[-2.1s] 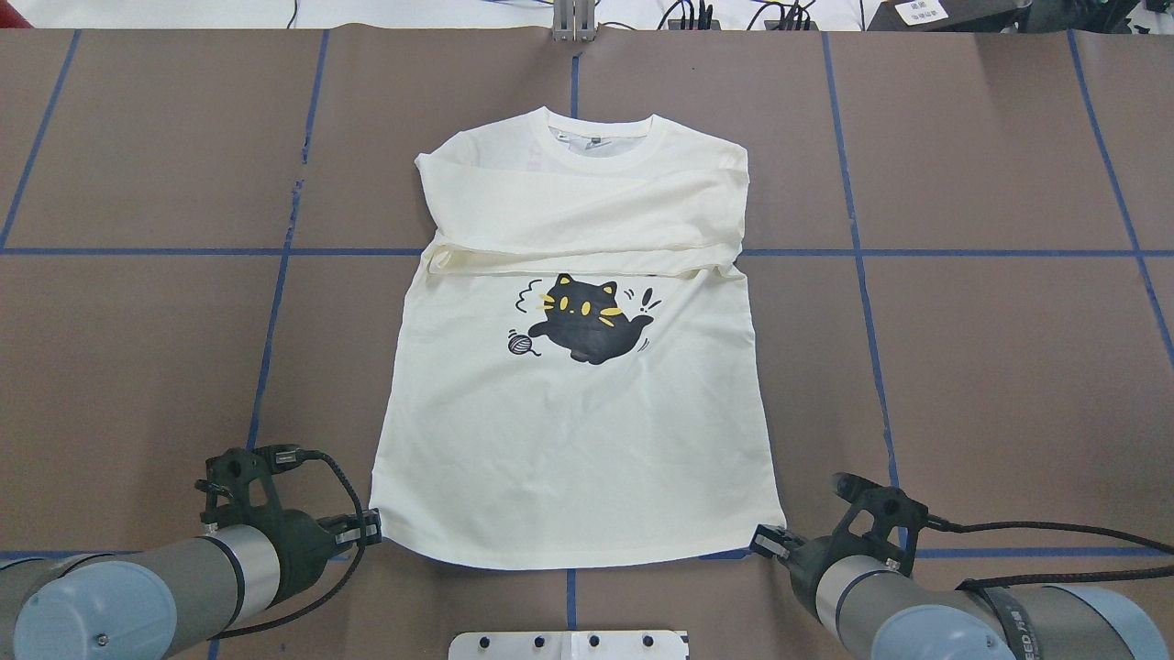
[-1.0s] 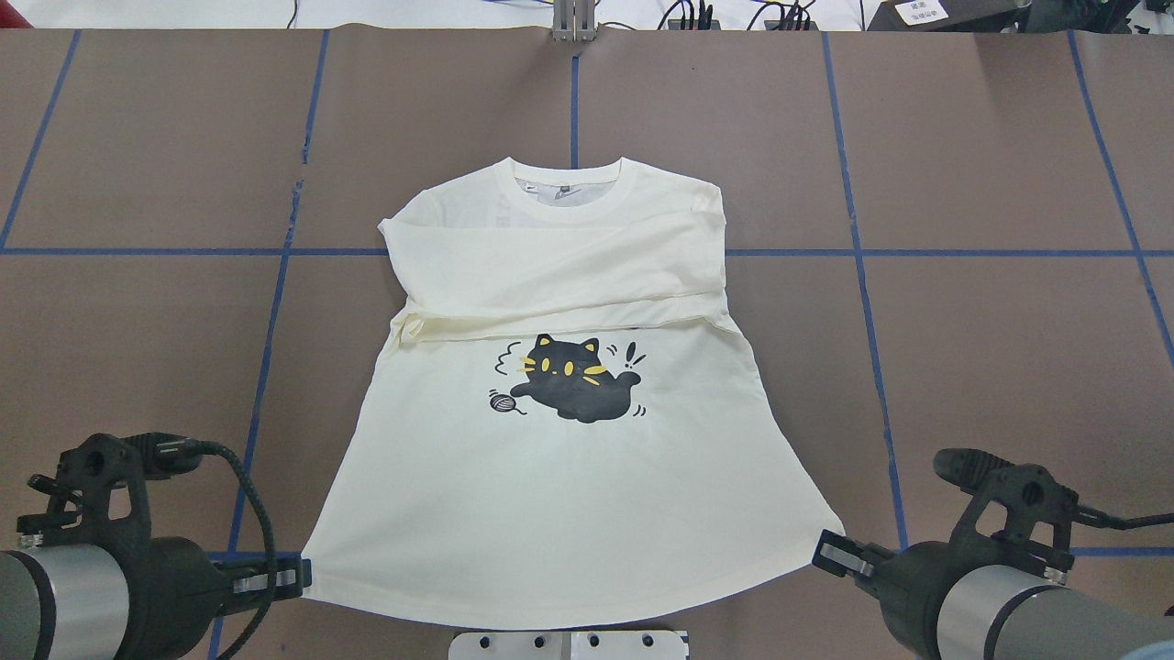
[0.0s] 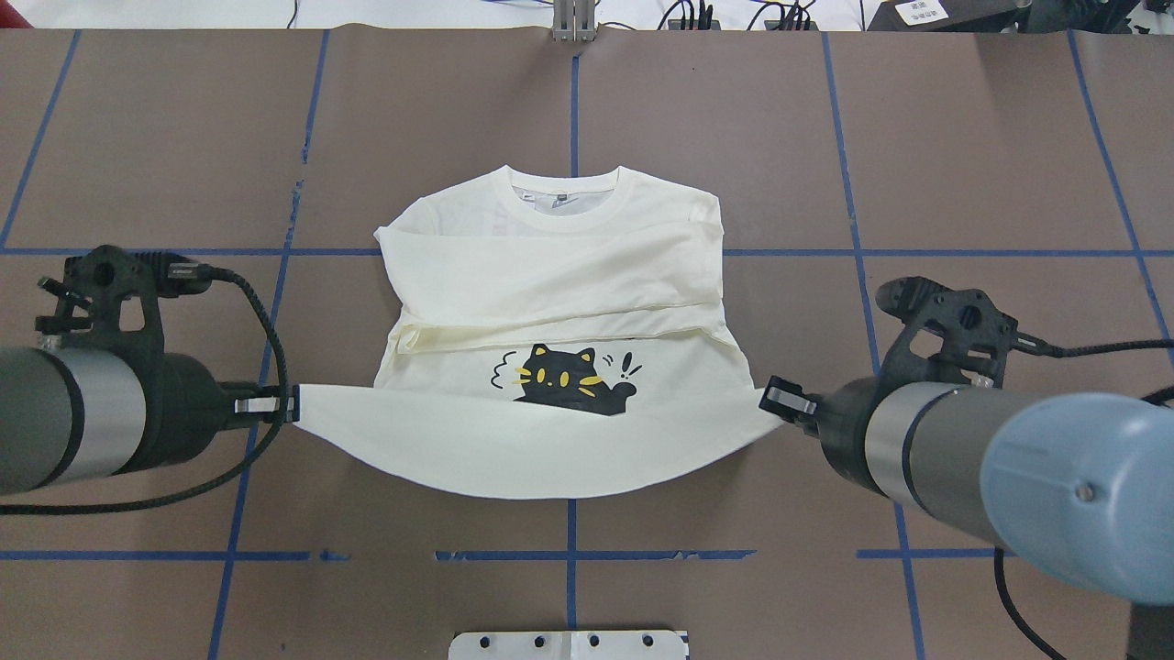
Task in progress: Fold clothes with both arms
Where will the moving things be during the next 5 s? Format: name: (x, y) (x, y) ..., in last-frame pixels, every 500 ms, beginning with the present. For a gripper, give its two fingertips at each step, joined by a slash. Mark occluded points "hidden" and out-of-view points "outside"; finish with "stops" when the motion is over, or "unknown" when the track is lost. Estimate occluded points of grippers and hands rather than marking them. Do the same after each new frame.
white cat-print T-shirt: (554, 346) (561, 306) (561, 293) stops
robot's left gripper: (305, 357)/(307, 357) (332, 287)/(333, 287) (348, 217)/(350, 217) (365, 192)/(366, 192) (373, 199)/(374, 199) (366, 200)/(385, 201) (351, 208)/(413, 218) (351, 311)/(414, 315) (365, 374)/(406, 374) (368, 386)/(402, 386) (386, 386)/(394, 386)
robot's right gripper: (785, 368)/(786, 368) (775, 284)/(775, 284) (763, 218)/(763, 218) (739, 190)/(739, 190) (733, 194)/(734, 194) (730, 193)/(740, 197) (725, 163)/(782, 175) (758, 150)/(827, 157) stops

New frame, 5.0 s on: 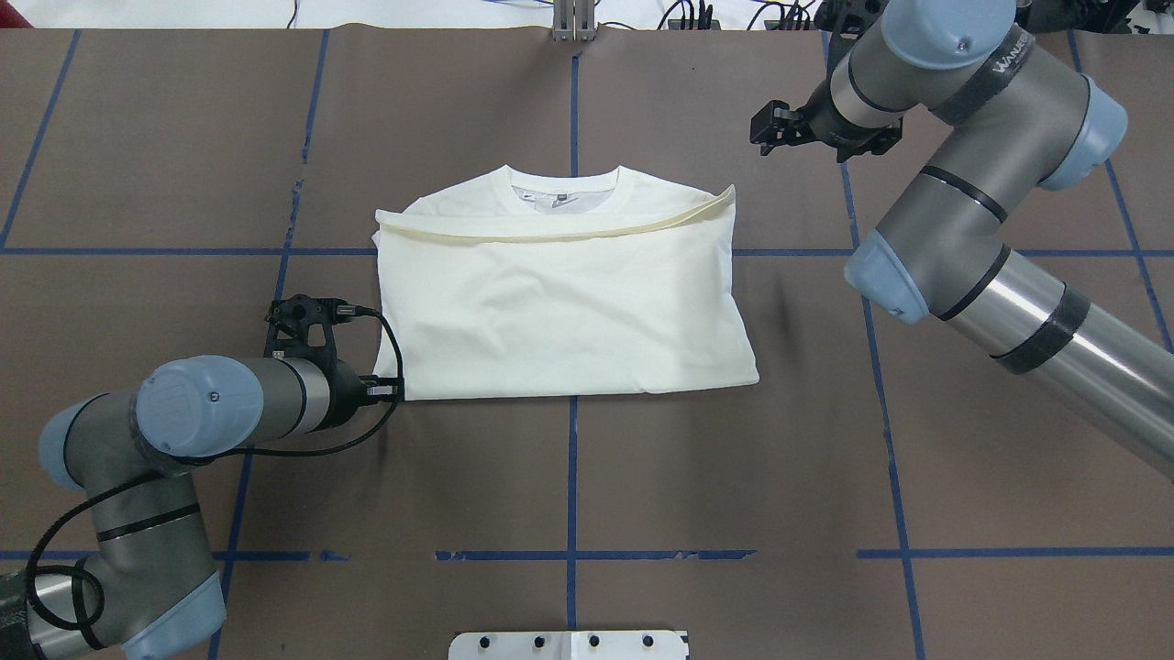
white cat-print T-shirt: (560, 290) (560, 290) (544, 282) (514, 259) (484, 226) stops
robot's left gripper: (385, 386)/(395, 386) (388, 384)/(390, 384) (355, 329)/(356, 330) (323, 211)/(325, 212) (341, 124)/(343, 124) (299, 84)/(343, 99) (265, 83)/(325, 109) (266, 90)/(325, 115) (266, 94)/(325, 119) (266, 100)/(325, 124) (265, 105)/(324, 128)
robot's right gripper: (765, 149)/(835, 155) (765, 149)/(834, 156) (766, 151)/(836, 157) (773, 153)/(842, 160) (780, 149)/(849, 157) (769, 151)/(839, 159) (732, 161)/(799, 176) (674, 185)/(727, 205) (625, 229)/(671, 247) (610, 267)/(646, 279) (608, 283)/(640, 292)

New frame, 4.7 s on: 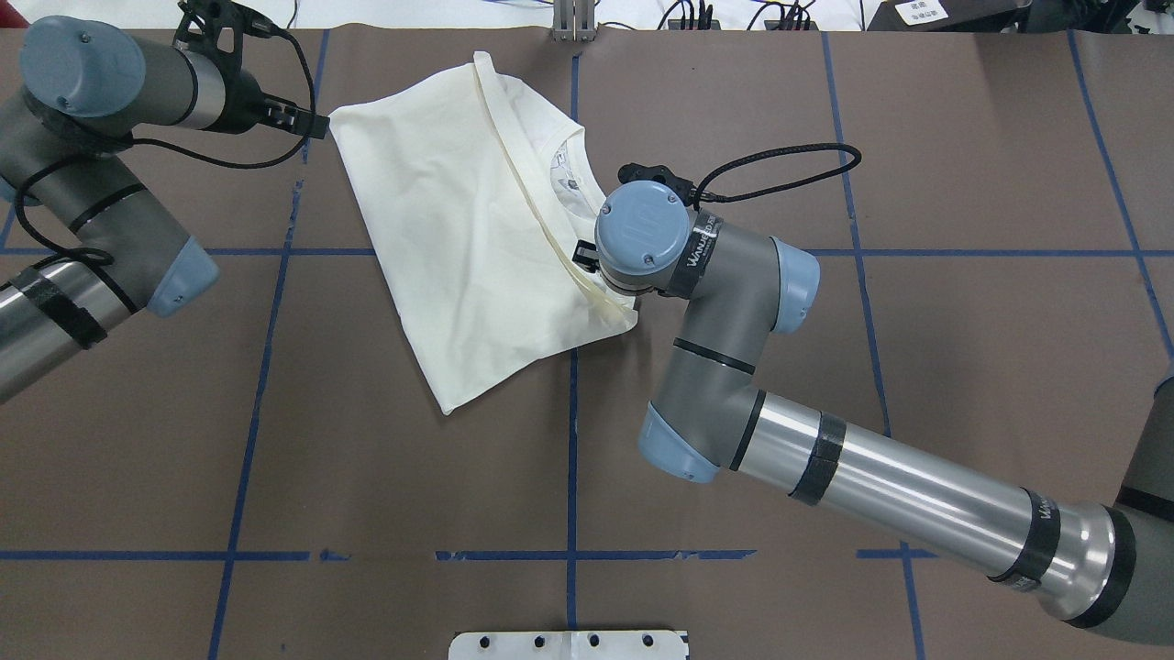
white cat-print T-shirt: (484, 226) (484, 226) (484, 226) (484, 226) (504, 251) (569, 324) (578, 334) stops
robot's left gripper: (267, 102)/(325, 126) (265, 106)/(323, 129) (264, 107)/(323, 130) (264, 108)/(323, 131) (266, 110)/(325, 131) (273, 112)/(332, 132) (272, 114)/(331, 134) (265, 119)/(324, 139) (262, 121)/(321, 141) (262, 123)/(321, 144) (269, 130)/(327, 151)
robot's right gripper: (610, 273)/(644, 284) (609, 287)/(639, 296) (616, 291)/(632, 296) (621, 291)/(623, 291) (661, 352)/(663, 352) (691, 439)/(693, 439) (665, 448)/(709, 449) (655, 466)/(726, 448) (660, 468)/(729, 445) (675, 455)/(742, 433) (714, 426)/(781, 406)

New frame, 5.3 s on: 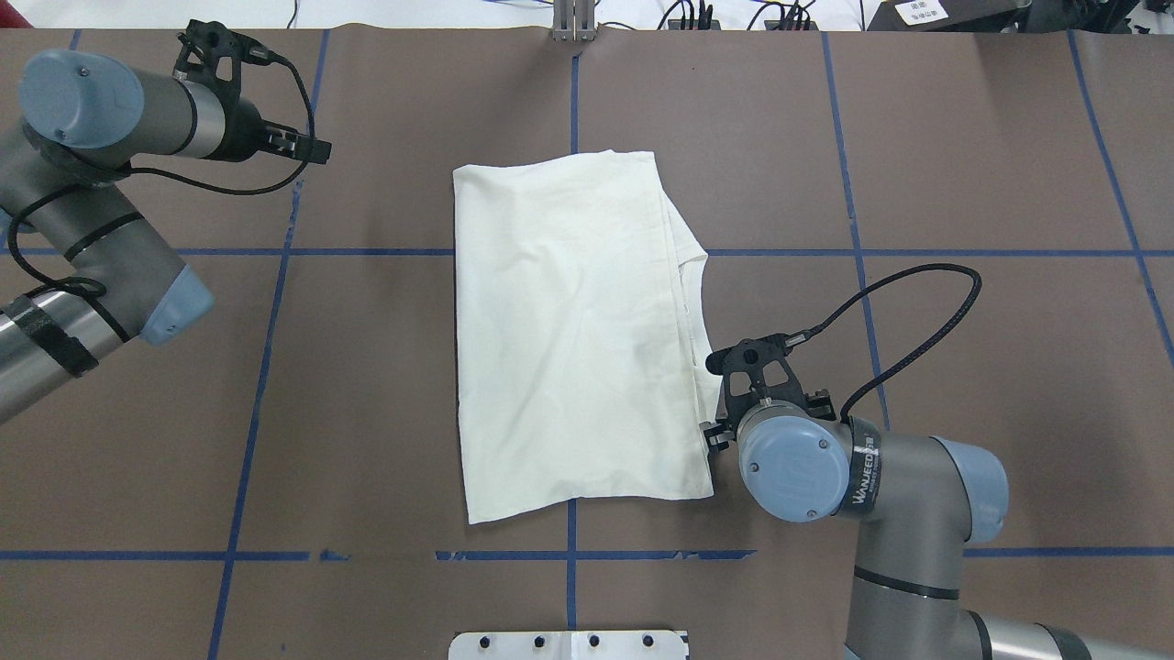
robot's left gripper: (270, 132)/(329, 152) (303, 158)/(361, 168) (380, 312)/(437, 300) (426, 415)/(478, 388) (446, 470)/(486, 442) (457, 507)/(489, 484) (471, 520)/(503, 497) (477, 517)/(507, 496) (488, 504)/(490, 503) stops
robot's right gripper: (730, 411)/(797, 393) (686, 369)/(760, 363) (688, 355)/(755, 373) (707, 343)/(768, 373) (708, 342)/(769, 372) (709, 340)/(770, 370) (709, 339)/(770, 370) (709, 340)/(769, 370) (709, 340)/(769, 371) (713, 339)/(771, 373) (719, 345)/(776, 383)

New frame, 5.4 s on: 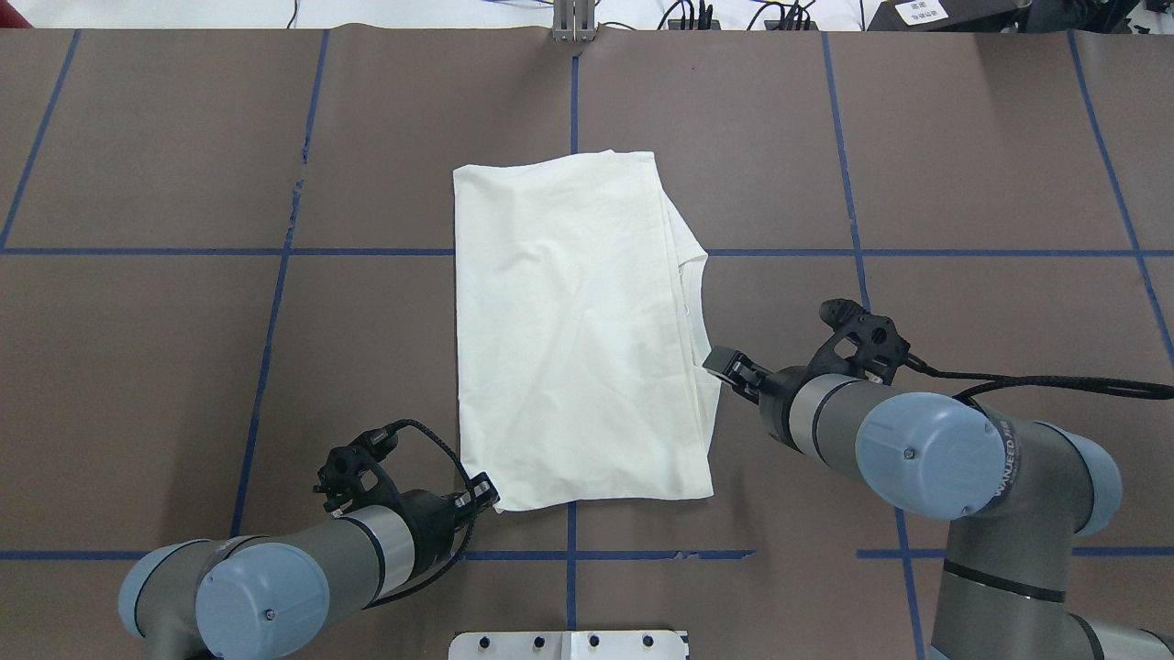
white cat-print T-shirt: (580, 334) (580, 334) (580, 334) (580, 334) (580, 334) (580, 334) (580, 334) (580, 334) (578, 342) (576, 356) (574, 371)
robot's left gripper: (493, 493)/(494, 492) (495, 492)/(497, 490) (497, 492)/(498, 490) (497, 492)/(498, 491) (498, 492)/(500, 491) (500, 494)/(501, 492) (500, 494)/(501, 493) (501, 494)/(502, 493) (499, 501)/(501, 500) (451, 530)/(453, 528) (458, 465)/(460, 464)
robot's right gripper: (712, 371)/(767, 408) (669, 416)/(722, 454) (668, 444)/(722, 481) (675, 428)/(728, 462) (674, 424)/(724, 455) (676, 427)/(720, 454) (673, 432)/(712, 456) (687, 443)/(690, 445) (682, 435)/(684, 437) (716, 476)/(719, 478) (692, 423)/(695, 425)

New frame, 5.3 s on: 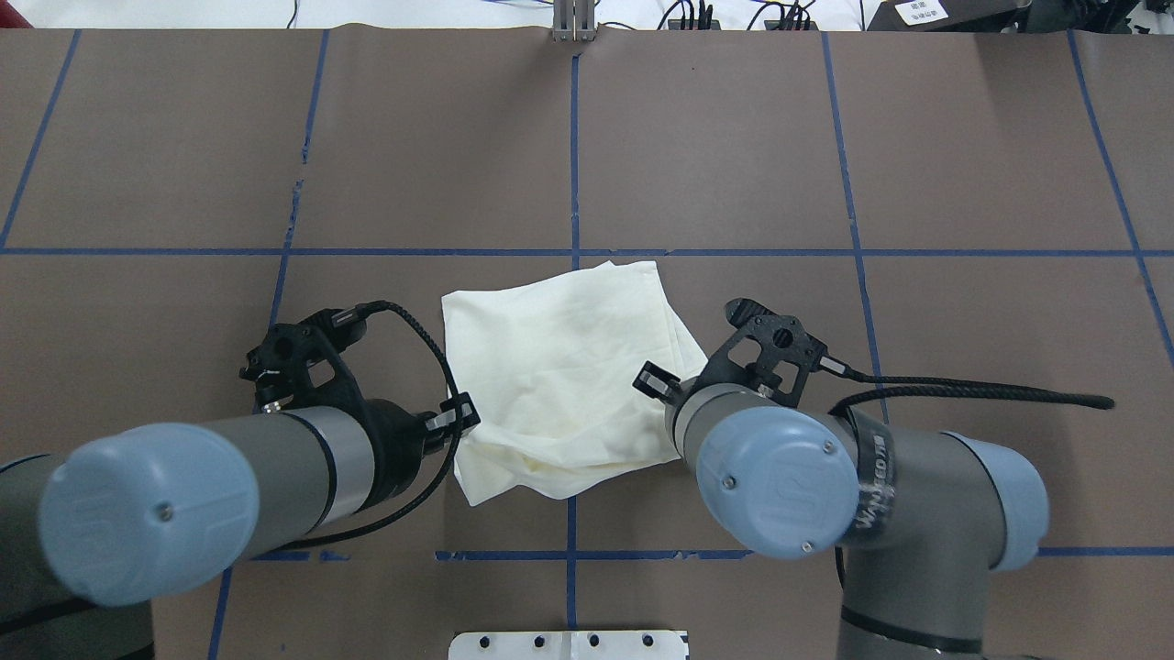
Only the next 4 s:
robot's left gripper: (458, 411)/(460, 410) (464, 339)/(466, 338) (461, 311)/(463, 310) (461, 312)/(463, 311) (440, 309)/(481, 301) (396, 281)/(468, 274) stops
robot's right gripper: (677, 381)/(680, 383) (675, 341)/(678, 342) (657, 312)/(659, 314) (663, 304)/(665, 305) (628, 279)/(672, 297) (585, 310)/(653, 326) (587, 344)/(655, 345) (615, 305)/(681, 303) (629, 199)/(692, 201)

